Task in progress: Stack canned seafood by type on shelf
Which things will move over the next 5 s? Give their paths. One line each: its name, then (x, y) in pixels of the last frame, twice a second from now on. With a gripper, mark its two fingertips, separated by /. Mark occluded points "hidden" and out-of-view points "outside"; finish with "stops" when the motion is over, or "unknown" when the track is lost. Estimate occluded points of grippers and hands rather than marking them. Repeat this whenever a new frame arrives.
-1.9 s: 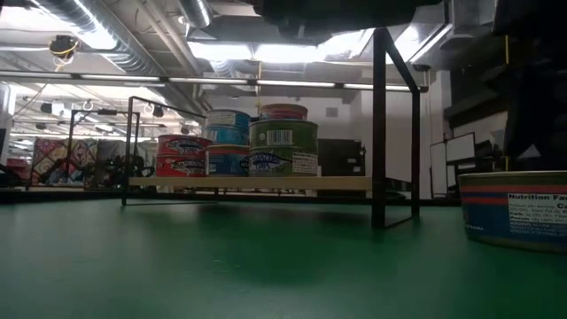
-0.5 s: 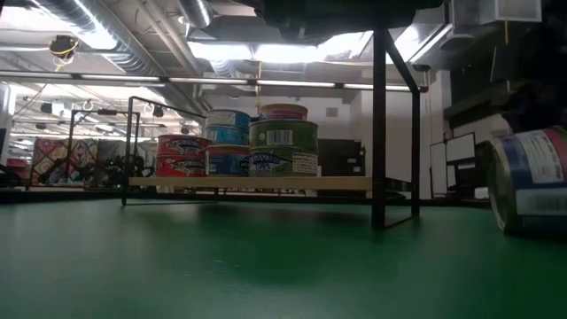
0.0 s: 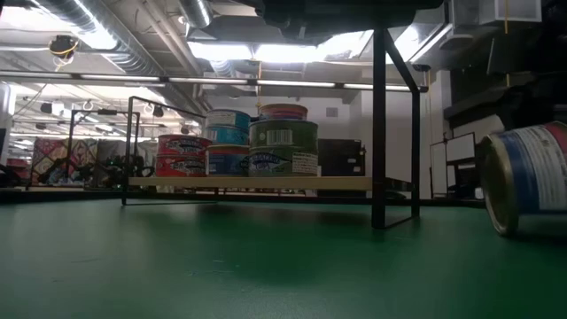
blue tuna can with pink stripe: (533, 179) (528, 181) (519, 180) (510, 180) (499, 179) (476, 178) (453, 177) (436, 177) stops
robot's left gripper: (415, 11)/outside (413, 18)/outside outside outside outside (416, 42)/outside (410, 104)/(455, 59) (411, 127)/(458, 87) (410, 108)/(456, 65) (398, 125)/(447, 77) (390, 132)/(437, 85)
robot's right gripper: (555, 203)/(504, 183) (548, 191)/(496, 179) (539, 229)/(488, 207) (533, 225)/(483, 205) (531, 223)/(482, 204) (526, 215)/(478, 201) (503, 203)/(464, 191) (458, 185)/(435, 183) stops

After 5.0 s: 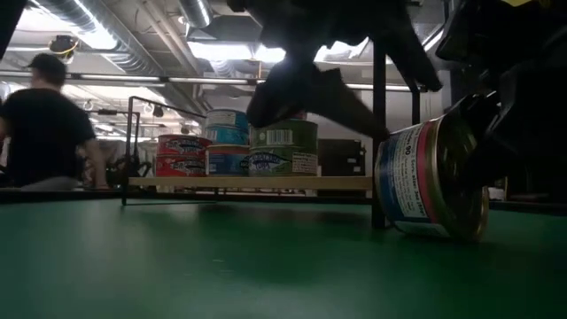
blue tuna can with pink stripe: (431, 177) (431, 177) (431, 177) (431, 177) (432, 177) (428, 177) (425, 177) (426, 177) (428, 177) (422, 178) (417, 178)
robot's left gripper: (390, 132)/(437, 85) (382, 142)/(428, 98) (363, 157)/(403, 123) (366, 162)/(406, 127) (386, 156)/(426, 122) (377, 159)/(416, 127) (361, 154)/(399, 118) (361, 154)/(399, 118) (362, 154)/(400, 118) (364, 153)/(397, 119) (362, 155)/(398, 125)
robot's right gripper: (456, 181)/(434, 181) (458, 181)/(434, 182) (459, 182)/(435, 182) (459, 182)/(435, 182) (459, 183)/(435, 183) (459, 182)/(435, 183) (460, 182)/(436, 183) (461, 183)/(437, 184) (461, 183)/(436, 184) (427, 163)/(415, 166) (427, 161)/(414, 166)

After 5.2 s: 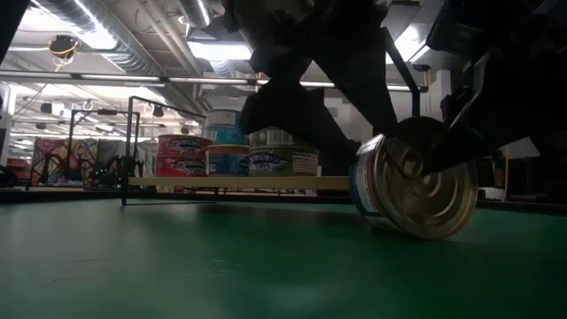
blue tuna can with pink stripe: (415, 178) (415, 178) (415, 178) (415, 178) (415, 178) (409, 178) (398, 175) (397, 159) (363, 101) (282, 0) (260, 23)
robot's left gripper: (354, 160)/(391, 133) (355, 158)/(391, 133) (344, 166)/(402, 126) (345, 166)/(402, 128) (350, 165)/(396, 136) (373, 160)/(419, 130) (348, 176)/(386, 155) (350, 170)/(376, 151) (331, 102)/(356, 65) (255, 1)/outside (214, 6)/outside
robot's right gripper: (427, 161)/(414, 166) (427, 161)/(415, 166) (427, 161)/(414, 166) (430, 163)/(416, 168) (430, 163)/(416, 168) (429, 157)/(409, 160) (428, 155)/(408, 158) (430, 158)/(409, 159) (442, 132)/(418, 138) (467, 167)/(436, 159) (495, 172)/(456, 157)

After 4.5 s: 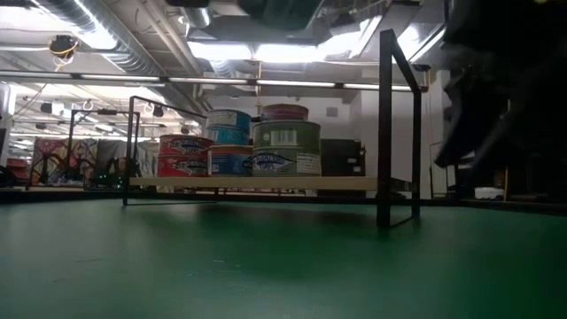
blue tuna can with pink stripe: (282, 0) (260, 23) (239, 45) (237, 68) (236, 87) (237, 100) (236, 113) (235, 125) stops
robot's left gripper: (255, 1)/outside (214, 6)/outside (209, 38)/(231, 19) (219, 80)/(241, 61) (219, 94)/(237, 72) (213, 111)/(227, 88) (221, 135)/(236, 111) (221, 139)/(236, 113) (219, 143)/(238, 112) (227, 148)/(248, 115) (225, 135)/(246, 102)
robot's right gripper: (467, 167)/(436, 159) (495, 172)/(456, 157) (502, 135)/(464, 116) stops

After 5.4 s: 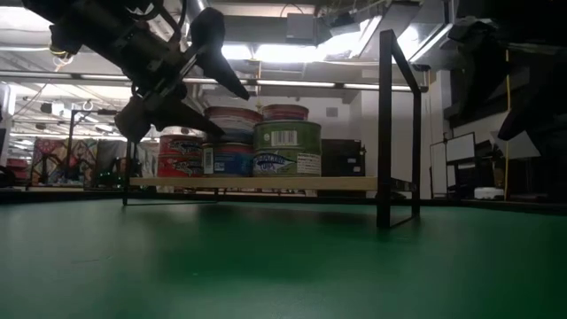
robot's left gripper: (224, 133)/(248, 99) (222, 84)/(241, 43) (159, 43)/outside (108, 52)/outside outside outside outside outside outside outside outside
robot's right gripper: (501, 134)/(463, 116) (500, 134)/(462, 116) (498, 132)/(459, 116) (481, 119)/(445, 109) (483, 115)/(454, 114) (514, 86)/(471, 111) (518, 88)/(475, 113) (506, 70)/(469, 106) (431, 4)/(412, 75) outside/(278, 51) outside/(149, 26)

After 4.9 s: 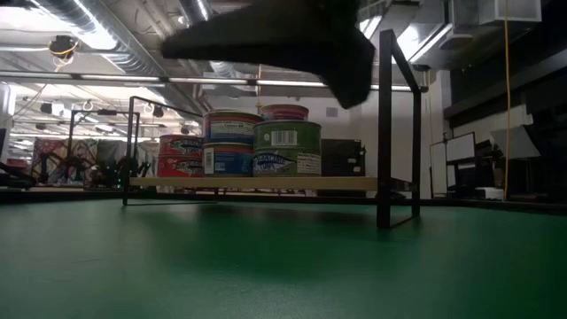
ribbed silver and red tin: hidden hidden hidden hidden (7, 206) (11, 208) (17, 210) (22, 212) (27, 211) (23, 171) (24, 161)
robot's right gripper: outside/(173, 39) outside/(70, 2) outside/(18, 53) outside/(42, 84) outside/(73, 118) outside/(97, 151) outside/(40, 145) outside (12, 181)/(15, 182) (14, 202)/(18, 203) (36, 217)/(40, 217)

